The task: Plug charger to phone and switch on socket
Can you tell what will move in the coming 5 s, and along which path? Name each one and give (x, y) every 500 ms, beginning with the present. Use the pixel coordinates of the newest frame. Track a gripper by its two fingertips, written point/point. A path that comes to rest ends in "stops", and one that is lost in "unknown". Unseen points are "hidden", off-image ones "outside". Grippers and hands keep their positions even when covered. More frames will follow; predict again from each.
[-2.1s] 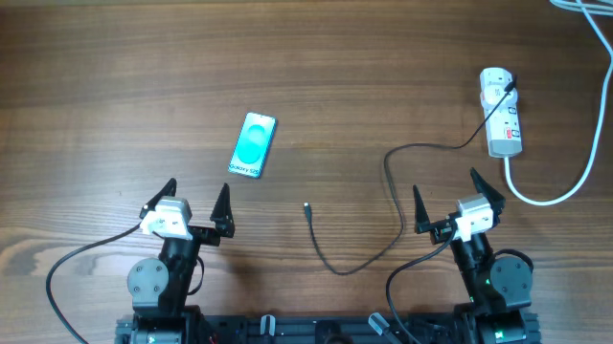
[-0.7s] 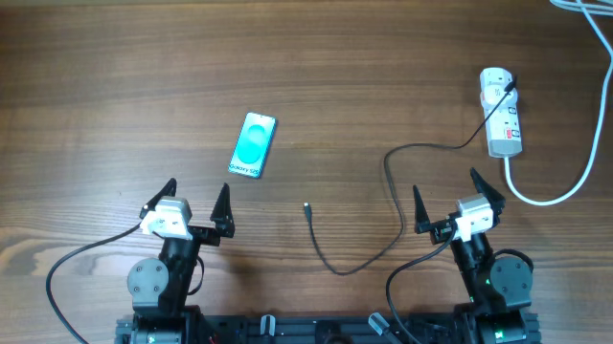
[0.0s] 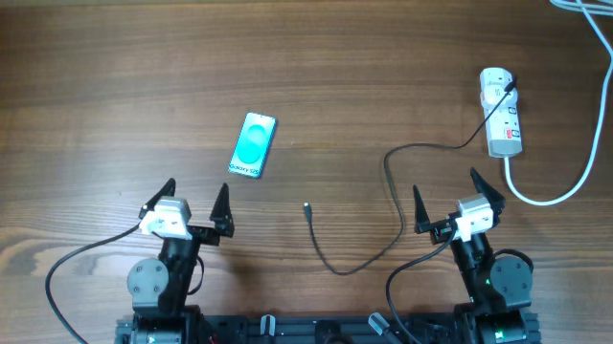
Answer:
robot's left gripper: (174, 180)/(223, 185) (177, 174)/(225, 183) (203, 96)/(246, 92) (231, 105)/(231, 105) (231, 138)/(262, 133) (233, 141)/(268, 136) (233, 135)/(270, 133) (227, 148)/(267, 148) (229, 171)/(263, 168) (223, 162)/(265, 155) (230, 165)/(263, 160)

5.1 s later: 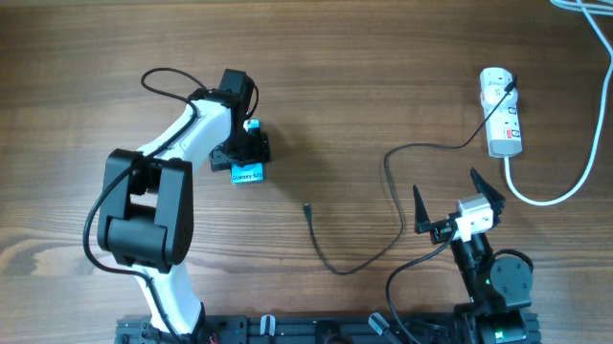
blue-screen phone: (245, 151) (248, 160) (256, 174) stops
robot's left gripper: (233, 167)/(265, 162) (235, 168)/(265, 164) (237, 180)/(279, 174) (238, 172)/(278, 169) (231, 164)/(274, 158) (236, 170)/(277, 163) (234, 174)/(275, 168) (234, 174)/(273, 169) (233, 173)/(274, 169) (239, 172)/(280, 171) (239, 173)/(276, 170)

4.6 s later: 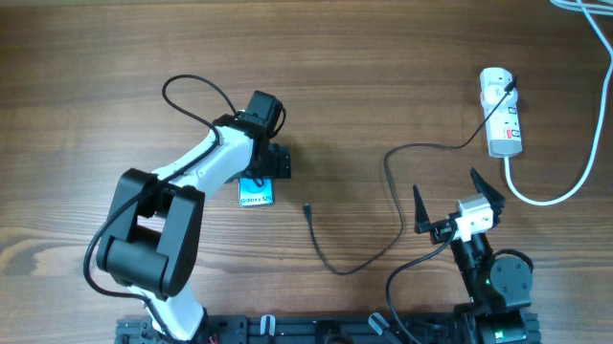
blue-screen phone: (256, 174) (256, 174) (254, 174) (255, 169) (285, 181) (308, 196) (311, 195) (310, 194) (277, 166) (260, 152) (260, 153)
robot's left gripper: (238, 173)/(280, 171) (239, 173)/(276, 170) (237, 173)/(269, 169) (238, 162)/(267, 157) (287, 193)/(306, 174) (303, 205)/(315, 180) (306, 204)/(316, 177) (306, 204)/(316, 176) (258, 164)/(279, 148) (245, 154)/(268, 142) (246, 156)/(269, 144)
robot's right gripper: (416, 186)/(469, 170) (416, 186)/(469, 170) (416, 186)/(469, 170) (416, 186)/(469, 170) (416, 186)/(469, 170) (416, 186)/(469, 170) (416, 186)/(469, 170) (416, 186)/(469, 170) (416, 186)/(469, 170) (415, 186)/(468, 170) (412, 163)/(464, 139)

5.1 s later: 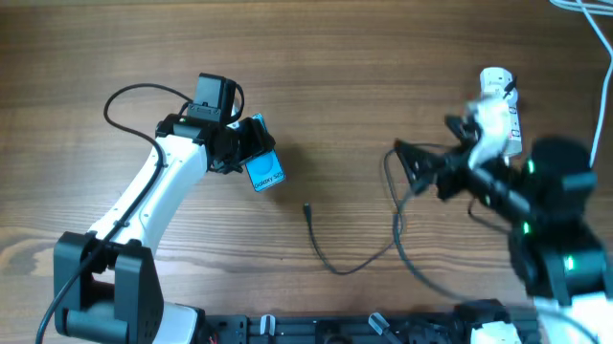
blue-screen phone: (260, 153) (260, 152) (262, 151) (269, 152) (274, 125) (277, 104) (276, 109) (276, 114) (275, 131) (275, 192) (278, 192)
robot's left gripper: (245, 155)/(269, 144) (246, 155)/(269, 143) (248, 154)/(271, 143) (257, 154)/(280, 144) (274, 130)/(299, 119) (294, 101)/(297, 105) (291, 102)/(292, 104) (288, 99)/(289, 99) (284, 126)/(284, 126) (284, 193)/(285, 191) (290, 186)/(290, 186)
robot's right gripper: (399, 144)/(446, 120) (299, 158)/(316, 148) (267, 168)/(279, 166) (276, 169)/(277, 169) (283, 142)/(284, 142) (288, 130)/(288, 130) (288, 129)/(287, 129) (284, 125)/(284, 124) (301, 114)/(302, 114) (339, 118)/(367, 138) (347, 115)/(377, 135)

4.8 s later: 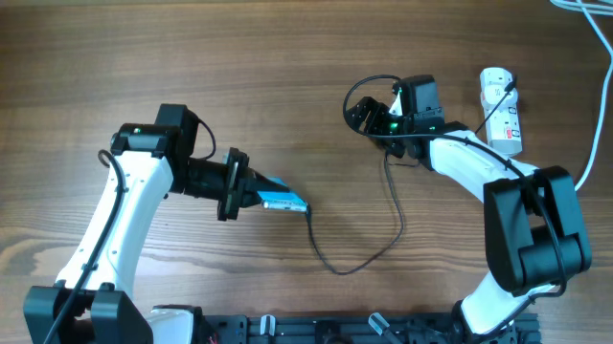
blue-screen phone: (279, 194) (278, 190) (277, 185) (277, 184) (278, 186) (268, 184) (244, 180) (240, 187) (245, 192) stops
robot's left gripper: (287, 194)/(287, 193) (291, 180)/(291, 179) (291, 180)/(291, 179) (291, 182)/(291, 181) (291, 182)/(291, 181) (282, 191)/(282, 191) (244, 169)/(245, 169) (239, 185)/(240, 184) (243, 188)/(245, 187) (243, 190)/(247, 189) (242, 194)/(248, 191)

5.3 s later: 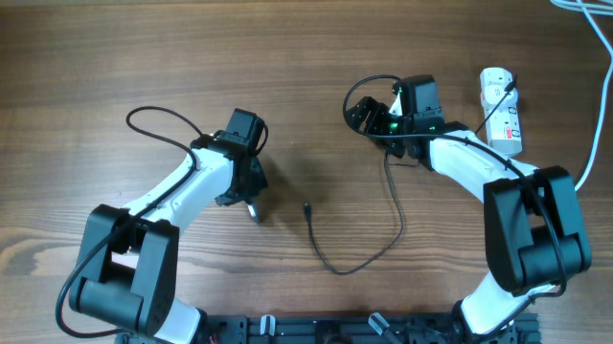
blue-screen phone: (246, 191) (248, 191) (256, 154) (233, 163) (228, 164) stops
robot's left gripper: (243, 192)/(247, 190) (248, 191)/(248, 190) (264, 160)/(264, 160) (237, 160)/(237, 160) stops
robot's right gripper: (347, 115)/(377, 135) (347, 115)/(377, 135) (347, 115)/(377, 135) (347, 115)/(377, 135) (347, 115)/(377, 135) (347, 115)/(377, 135) (347, 145)/(348, 145) (293, 198)/(308, 199) (308, 217)/(315, 218) (323, 203)/(334, 206) (320, 211)/(332, 214)

